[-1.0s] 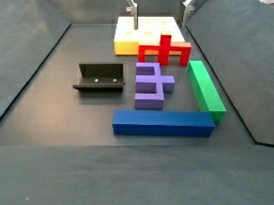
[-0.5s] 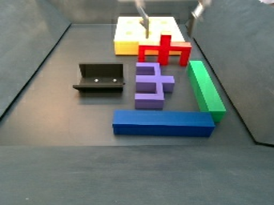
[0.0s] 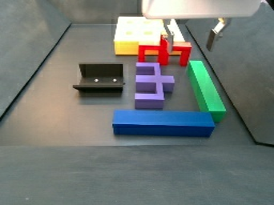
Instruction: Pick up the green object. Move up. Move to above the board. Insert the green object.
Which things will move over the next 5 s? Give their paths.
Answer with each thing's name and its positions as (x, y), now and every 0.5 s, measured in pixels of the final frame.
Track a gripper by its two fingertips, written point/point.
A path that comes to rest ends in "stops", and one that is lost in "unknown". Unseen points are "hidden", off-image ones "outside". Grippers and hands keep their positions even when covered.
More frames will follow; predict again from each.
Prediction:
green bar: (206, 90) (206, 90) (206, 90) (206, 90) (206, 90) (205, 89) (204, 86) (205, 86) (203, 84) hidden hidden
gripper: (169, 50)/(206, 48) (188, 56)/(224, 54) (194, 64)/(229, 62) (187, 76)/(220, 74) (187, 86)/(218, 84) (194, 85)/(208, 84) (194, 80)/(208, 80) (195, 82)/(209, 82) (194, 76)/(208, 75) (209, 33)/(227, 32) outside

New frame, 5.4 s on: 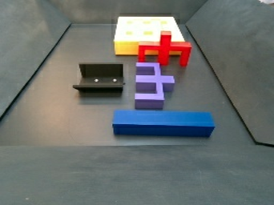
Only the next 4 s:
green bar: hidden hidden hidden hidden hidden hidden (159, 18) (158, 21) (158, 24)
gripper: outside outside outside outside outside (151, 7)/(161, 7) (152, 16)/(162, 16) (153, 20)/(163, 20) (152, 24)/(161, 24)

